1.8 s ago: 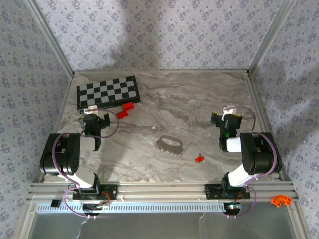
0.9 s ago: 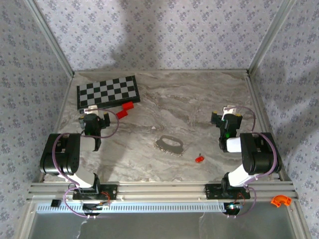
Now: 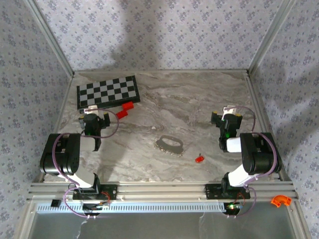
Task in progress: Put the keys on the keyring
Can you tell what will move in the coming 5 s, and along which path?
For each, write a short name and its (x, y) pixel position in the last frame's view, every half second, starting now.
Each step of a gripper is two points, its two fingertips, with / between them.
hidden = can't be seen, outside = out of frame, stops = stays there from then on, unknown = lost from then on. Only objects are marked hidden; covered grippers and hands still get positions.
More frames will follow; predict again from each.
robot's left gripper: (86, 117)/(103, 114) (86, 117)/(103, 114) (86, 117)/(103, 114) (89, 110)/(107, 107) (124, 120)/(140, 121) (146, 135)/(158, 139) (171, 139)/(180, 147) (182, 142)/(187, 148) (181, 146)/(185, 151) stops
robot's right gripper: (217, 112)/(235, 115) (217, 112)/(235, 115) (218, 113)/(235, 116) (223, 100)/(242, 106) (200, 117)/(218, 118) (191, 137)/(207, 138) (197, 143)/(210, 147) (211, 135)/(221, 143) stops

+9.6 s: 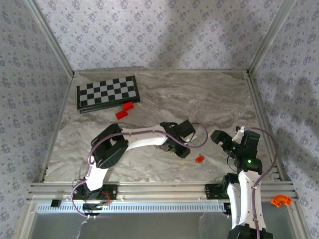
robot's left gripper: (181, 149)/(185, 154) (180, 149)/(184, 154) (179, 150)/(184, 154) (181, 152)/(185, 156) (184, 153)/(188, 157) (182, 145)/(186, 149) stops

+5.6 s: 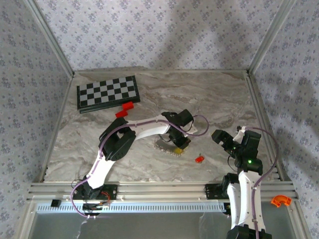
robot's left gripper: (184, 147)/(184, 147) (181, 144)/(181, 144) (177, 136)/(177, 136) (172, 132)/(172, 132) (173, 130)/(173, 130) (172, 132)/(172, 132) (171, 133)/(171, 133) (171, 134)/(171, 134) stops
robot's right gripper: (214, 133)/(224, 142) (214, 133)/(224, 142) (204, 129)/(214, 132) (185, 133)/(193, 128) (180, 136)/(183, 131) (180, 133)/(182, 130) (179, 134)/(182, 130) (172, 140)/(174, 135) (171, 139)/(173, 134) (171, 137)/(172, 135) (173, 138)/(173, 138)

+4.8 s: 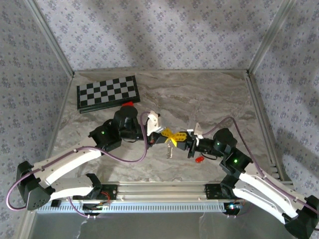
metal keyring plate with small rings: (170, 144) (173, 145) (167, 151) (164, 150) (166, 148) (166, 149) (166, 149) (165, 152) (165, 154) (166, 151) (165, 151)
robot's left gripper: (172, 135)/(172, 135) (164, 129)/(166, 144) (161, 134)/(163, 145) (162, 137)/(163, 145) (166, 141)/(166, 143) (167, 142)/(167, 144) (166, 143)/(166, 143) (165, 145)/(165, 146) (165, 146)/(165, 146) (165, 145)/(165, 146) (164, 142)/(164, 148)
robot's right gripper: (172, 138)/(172, 138) (176, 138)/(176, 137) (167, 143)/(167, 143) (168, 142)/(168, 142) (167, 143)/(167, 143) (168, 144)/(168, 143) (168, 144)/(168, 143) (170, 147)/(171, 140) (168, 148)/(169, 144) (167, 147)/(167, 146) (167, 147)/(167, 147)

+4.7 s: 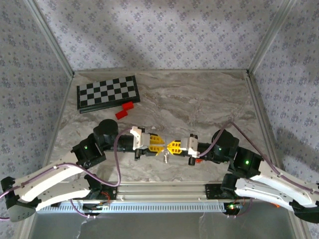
metal keyring plate with small rings: (165, 150) (165, 151) (165, 151) (165, 152) (165, 152) (164, 153) (163, 153) (163, 152) (162, 151) (161, 152) (159, 152)
robot's left gripper: (164, 143)/(164, 147) (164, 143)/(164, 148) (164, 145)/(164, 147) (165, 145)/(165, 147) (165, 147)/(165, 147) (165, 145)/(165, 145) (162, 147)/(162, 147) (161, 147)/(161, 147) (161, 145)/(161, 145) (158, 145)/(158, 145) (158, 145)/(158, 145)
robot's right gripper: (168, 147)/(168, 147) (167, 148)/(167, 148) (167, 148)/(167, 148) (167, 148)/(167, 148) (167, 148)/(167, 148) (170, 153)/(175, 135) (186, 144)/(198, 138) (198, 158)/(209, 159) (197, 161)/(206, 161) (196, 162)/(204, 161) (196, 162)/(201, 162)

